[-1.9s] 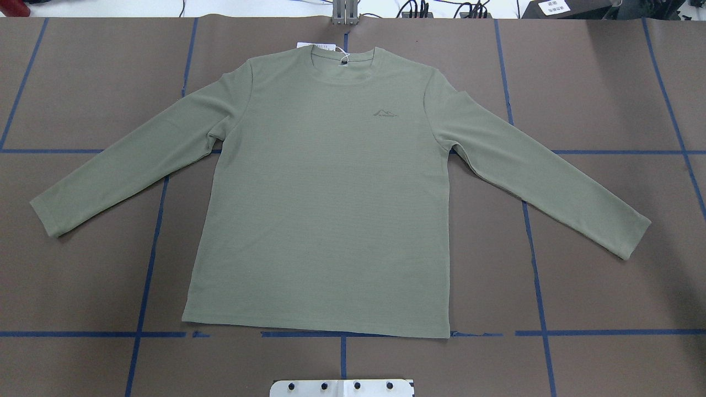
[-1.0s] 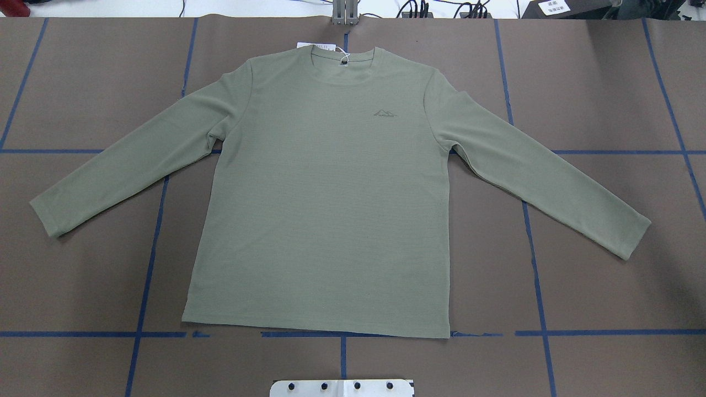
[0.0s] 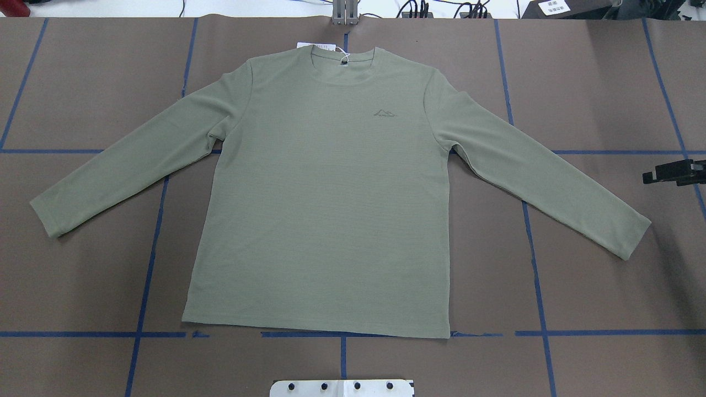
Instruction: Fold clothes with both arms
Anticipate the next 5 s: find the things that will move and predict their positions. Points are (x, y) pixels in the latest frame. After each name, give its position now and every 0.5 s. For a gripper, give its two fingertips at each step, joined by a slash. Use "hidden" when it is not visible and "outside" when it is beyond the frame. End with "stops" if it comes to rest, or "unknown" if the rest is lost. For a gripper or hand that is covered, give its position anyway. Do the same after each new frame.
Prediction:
green long-sleeve shirt: (333, 190) (333, 190) (333, 190) (333, 190) (333, 190) (333, 190) (333, 190) (333, 190) (330, 189) (322, 189) (314, 189)
robot's right gripper: (644, 179)/(676, 180) (631, 206)/(660, 207) (631, 218)/(658, 219) (629, 220)/(654, 221) (628, 220)/(651, 221) (629, 221)/(652, 222) (630, 221)/(648, 222) (634, 219)/(634, 219) (607, 195)/(608, 195) (523, 130)/(524, 130) (425, 56)/(426, 56)

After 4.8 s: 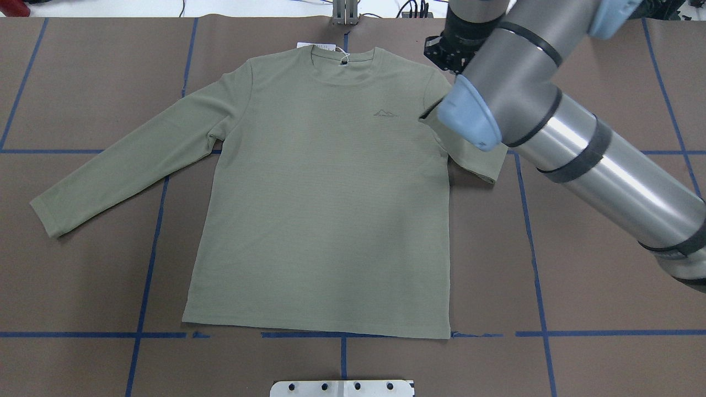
robot's left gripper: outside outside outside outside outside outside outside outside/(16, 164) (4, 201)/(32, 227) (22, 217)/(49, 244) (38, 217)/(64, 245)
robot's right gripper: (457, 80)/(459, 80) (360, 24)/(361, 24) (296, 67)/(297, 67) (275, 84)/(276, 84) (252, 73)/(272, 75) (260, 41)/(304, 52) (359, 18)/(406, 21) (492, 23)/(536, 20) (547, 35)/(591, 29) stops

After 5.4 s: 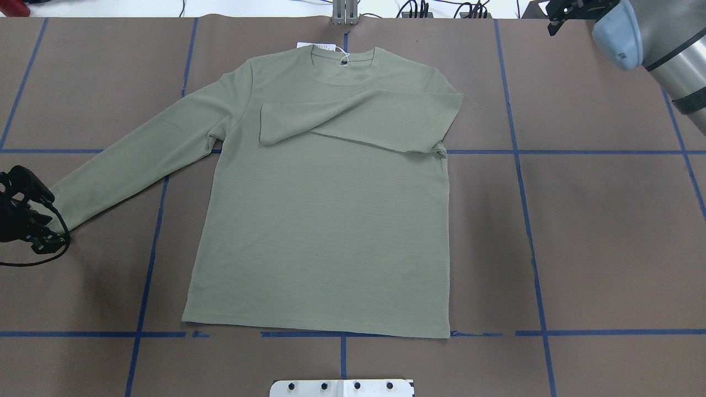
green long-sleeve shirt: (309, 192) (309, 192) (313, 192) (320, 191) (326, 192) (331, 196) stops
robot's left gripper: (47, 218)/(68, 241) (59, 229)/(60, 230) (64, 179)/(65, 180) (130, 67)/(132, 67) (229, 27)/(230, 27) (333, 67)/(335, 67) (379, 111)/(381, 111) (393, 122)/(407, 122) (348, 110)/(388, 114) (237, 67)/(273, 80) (165, 47)/(195, 64)
robot's right gripper: (551, 33)/(596, 27) (550, 33)/(595, 28) (569, 49)/(613, 43) (628, 53)/(673, 43) (656, 59)/(701, 45) (657, 59)/(701, 46) (656, 59)/(701, 46) (655, 59)/(699, 47) (624, 60)/(668, 48) (527, 65)/(570, 59) (425, 79)/(468, 73)

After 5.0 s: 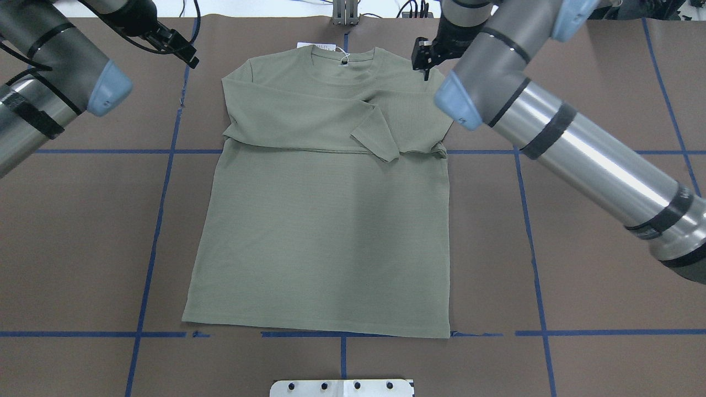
robot's left gripper: (167, 48)/(198, 65) (150, 48)/(179, 64) stops
robot's right gripper: (431, 77)/(474, 72) (367, 108)/(404, 100) (355, 125)/(378, 119) (349, 130)/(368, 124) (347, 133)/(366, 128) (349, 135)/(366, 130) (356, 134)/(360, 133) (356, 131)/(357, 131) (378, 116)/(379, 116) (425, 107)/(426, 107) (432, 107)/(436, 105)

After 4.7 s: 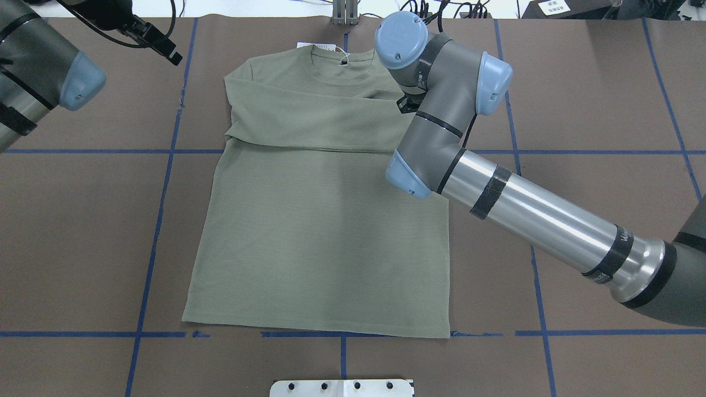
robot's left gripper: (150, 45)/(179, 62) (150, 43)/(179, 60) (138, 56)/(172, 68) (127, 128)/(167, 132) (127, 212)/(162, 208) (158, 279)/(187, 268) (171, 303)/(200, 291) (181, 310)/(210, 299) (188, 313)/(215, 303) (201, 314)/(211, 311) (209, 314)/(210, 314)
robot's right gripper: (433, 106)/(433, 106) (423, 110)/(438, 102) (397, 117)/(436, 112) (421, 172)/(465, 183) (408, 256)/(450, 279) (419, 291)/(455, 313) (425, 293)/(459, 315) (425, 293)/(460, 315) (425, 293)/(459, 315) (425, 294)/(459, 316) (430, 303)/(464, 326)

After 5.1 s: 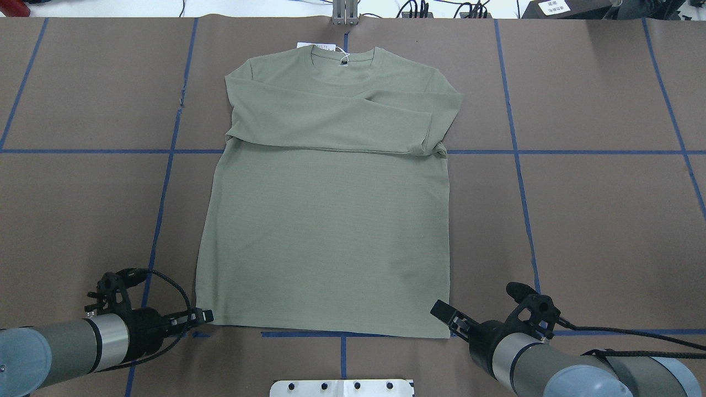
robot's right gripper: (434, 307)/(468, 332) (441, 325)/(472, 353) (435, 323)/(465, 350) (427, 319)/(456, 344) (427, 315)/(456, 337) (429, 316)/(456, 336) (422, 317)/(444, 334) (437, 322)/(437, 322) (439, 324)/(443, 326) (422, 318)/(454, 337) (423, 318)/(462, 340)

